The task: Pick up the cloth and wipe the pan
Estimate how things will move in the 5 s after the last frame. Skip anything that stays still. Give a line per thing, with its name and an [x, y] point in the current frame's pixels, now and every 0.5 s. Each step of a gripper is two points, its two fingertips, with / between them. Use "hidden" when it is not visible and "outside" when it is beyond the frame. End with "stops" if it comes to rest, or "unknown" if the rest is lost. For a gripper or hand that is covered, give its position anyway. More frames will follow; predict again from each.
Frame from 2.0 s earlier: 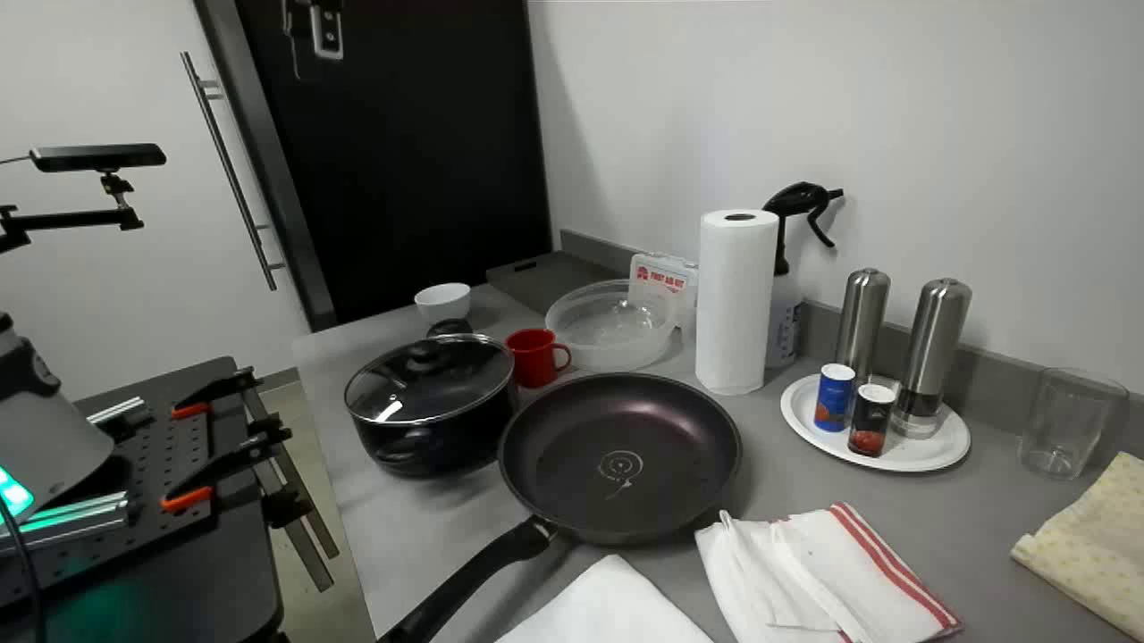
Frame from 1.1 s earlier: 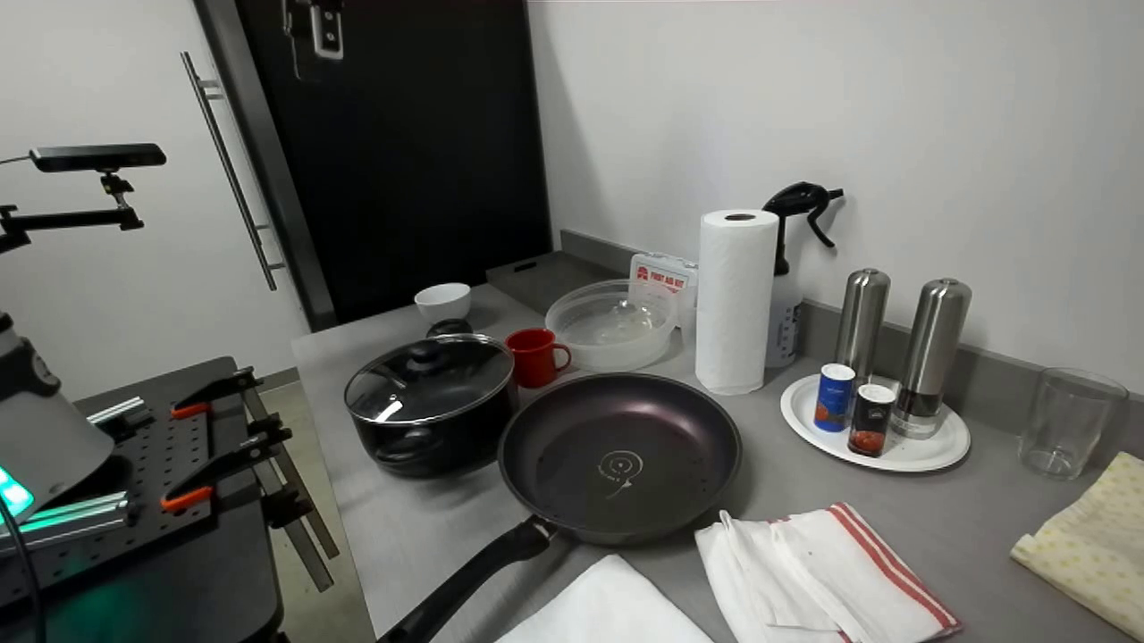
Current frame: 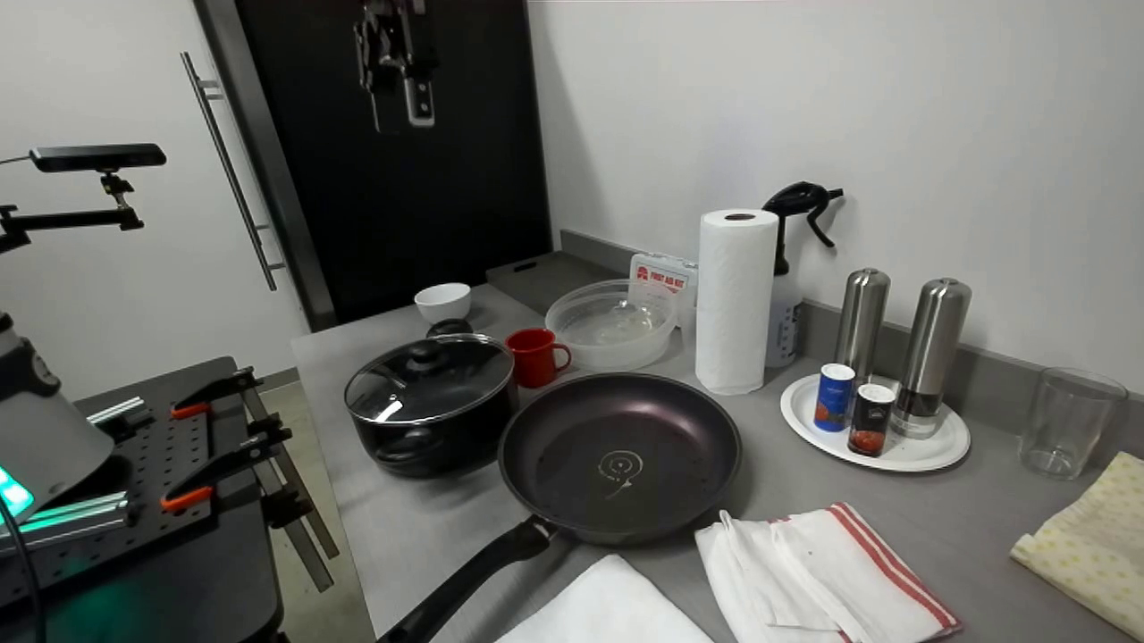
gripper: [427, 125]/[396, 134] [506, 218]/[472, 201] [586, 304]/[563, 257] [633, 368]/[631, 303] [632, 414]/[658, 345] [624, 460]/[672, 399] [619, 506]/[684, 454] [605, 545]/[679, 504] [571, 565]/[643, 532] [549, 612]/[627, 581] outside/[624, 612]

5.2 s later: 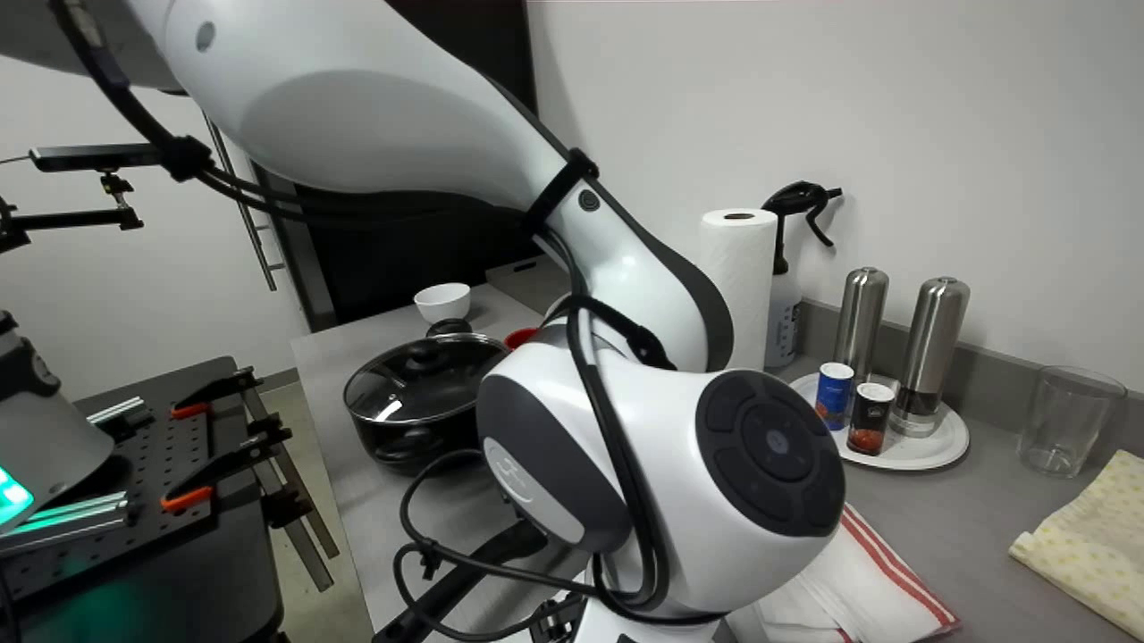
folded white cloth: [606, 622] [606, 622] [606, 622] [606, 622] [606, 622] [607, 622] [618, 631] [665, 631] [712, 632] [745, 542] [737, 385]
gripper: [553, 639]/[636, 605] [586, 629]/[666, 588] [603, 590]/[672, 547] [589, 598]/[654, 557] [579, 611]/[645, 570] [574, 630]/[643, 587] [583, 632]/[635, 602] [618, 619]/[632, 610] [675, 590]/[681, 585] [700, 497]/[704, 491] [696, 339]/[697, 334]

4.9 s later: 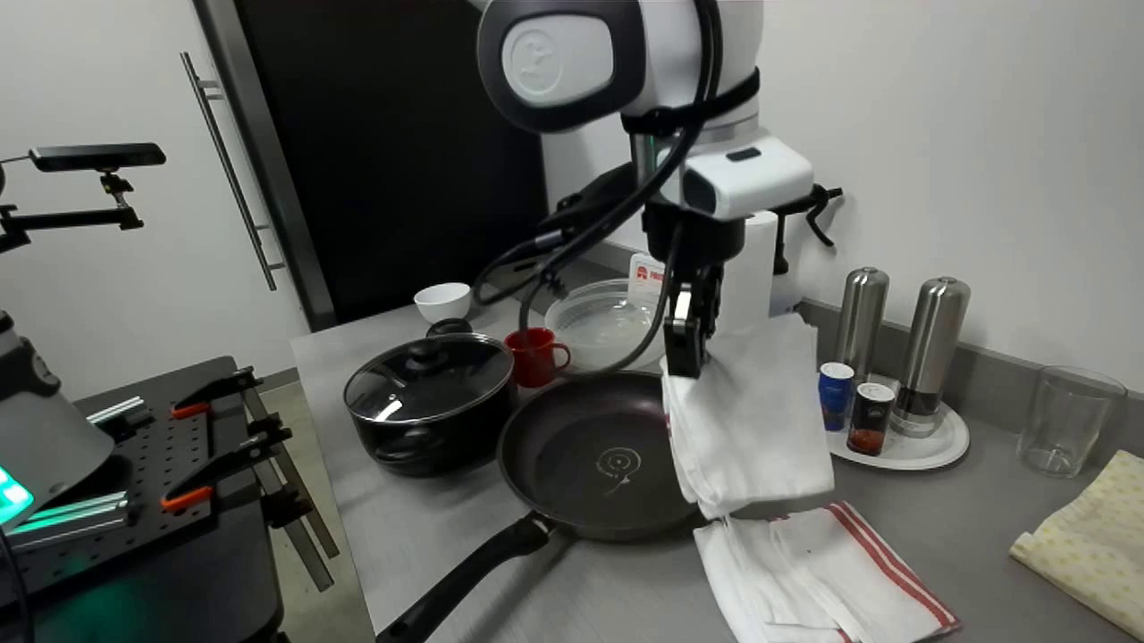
folded white cloth: [751, 414] [700, 304] [641, 315] [606, 360] [597, 390] [606, 405] [615, 419] [623, 426] [631, 428] [639, 425] [645, 419]
gripper: [700, 380]/[702, 375] [670, 276]/[669, 273] [617, 288]/[615, 285] [583, 338]/[581, 334] [556, 380]/[554, 376] [548, 404]/[546, 400] [566, 409]/[565, 405] [585, 424]/[580, 415] [592, 427]/[588, 419] [601, 415]/[599, 412] [605, 401]/[603, 398]

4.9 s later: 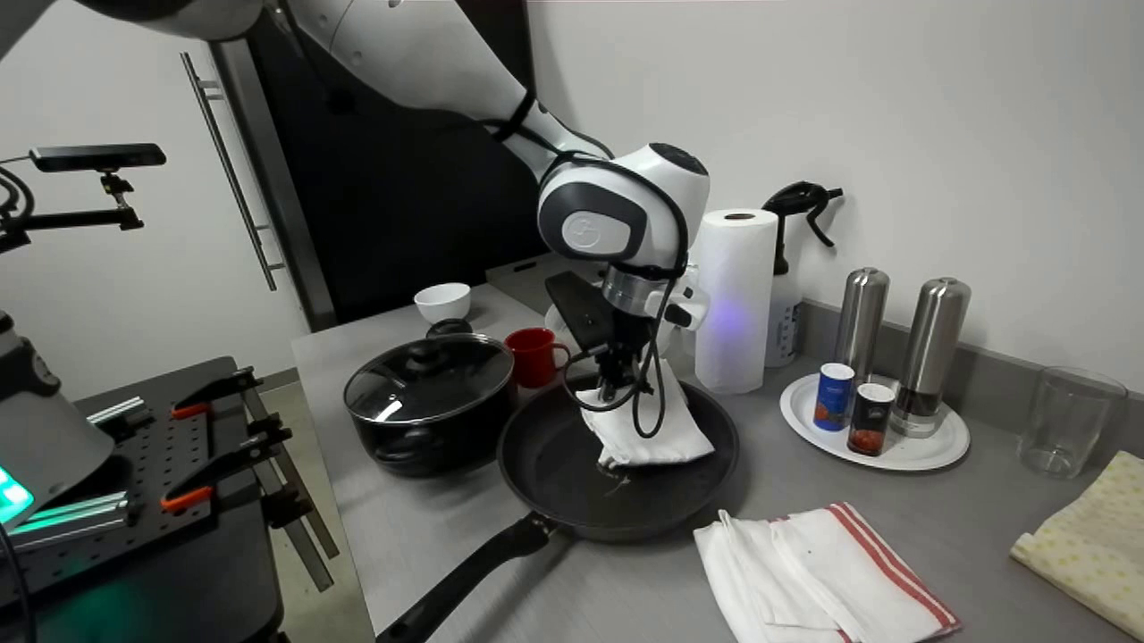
folded white cloth: [643, 418] [650, 423] [656, 425] [660, 425] [661, 425] [661, 425] [657, 430] [647, 443] [635, 466] [623, 490] [619, 493]
gripper: [606, 401]/[604, 398] [611, 411]/[609, 407] [624, 420]/[622, 417] [625, 420]/[623, 417] [623, 425]/[621, 422] [622, 427]/[620, 424] [619, 432]/[618, 428] [610, 444]/[609, 440] [599, 462]/[598, 458] [586, 485]/[586, 480] [582, 490]/[582, 485]

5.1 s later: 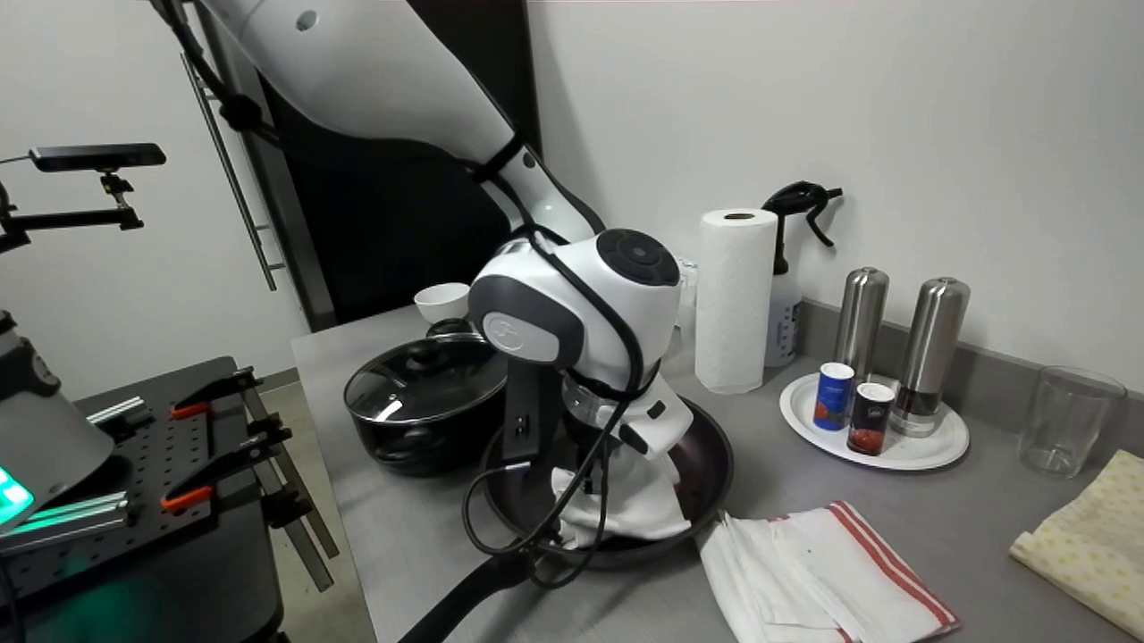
folded white cloth: [618, 493] [625, 450] [618, 423] [625, 436] [634, 482] [633, 479] [634, 479] [635, 480] [636, 479] [630, 464] [625, 450]
black frying pan: [594, 495] [590, 469] [592, 464] [599, 480] [620, 523] [618, 523] [612, 513] [606, 503] [601, 495] stops
white towel with red stripes: [819, 582] [819, 582] [819, 582] [821, 583] [854, 595] stops
gripper: [583, 489]/[582, 484] [586, 450]/[585, 447] [580, 429]/[578, 426] [582, 440]/[581, 437] [592, 484]/[592, 480] [590, 475]/[588, 471] [581, 440]/[580, 437] [583, 444]/[581, 441] [595, 482]/[593, 478] [597, 496]/[597, 492] [588, 458]/[587, 454]

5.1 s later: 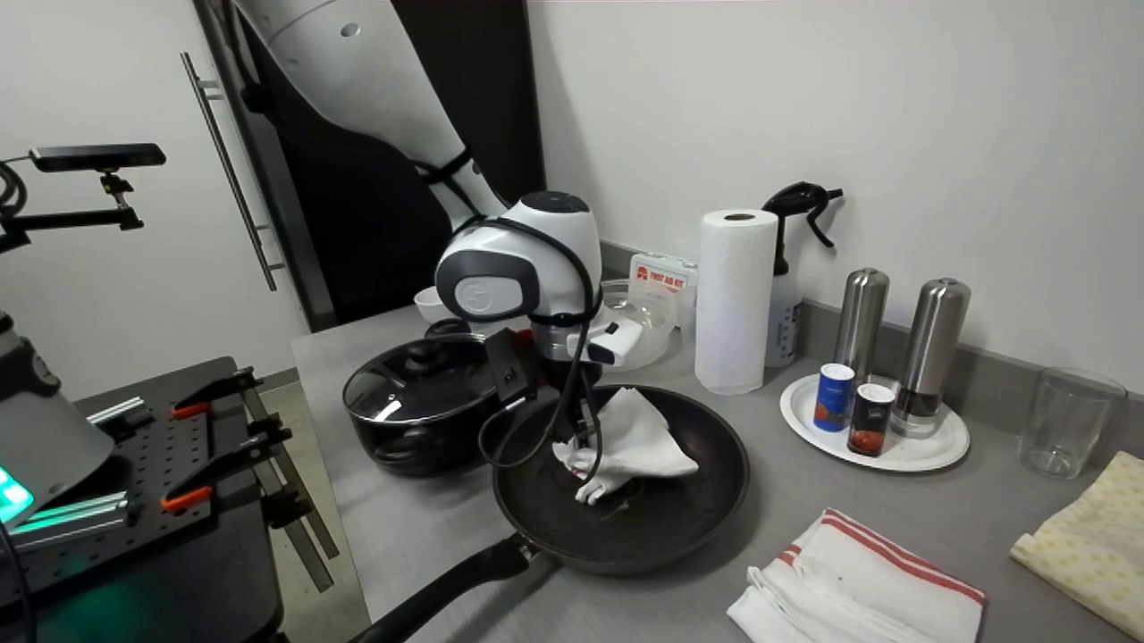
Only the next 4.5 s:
folded white cloth: [624, 446] [630, 466] [636, 486] [632, 496] [627, 505] [620, 507] [611, 504] [602, 501] [608, 546] [617, 593]
gripper: [584, 447]/[582, 444] [583, 446]/[581, 443] [594, 482]/[593, 478] [596, 496]/[595, 492] [581, 520]/[580, 515] [571, 512]/[571, 507] [564, 473]/[563, 468] [562, 481]/[562, 476] [547, 536]/[548, 528] [543, 587]/[545, 578]

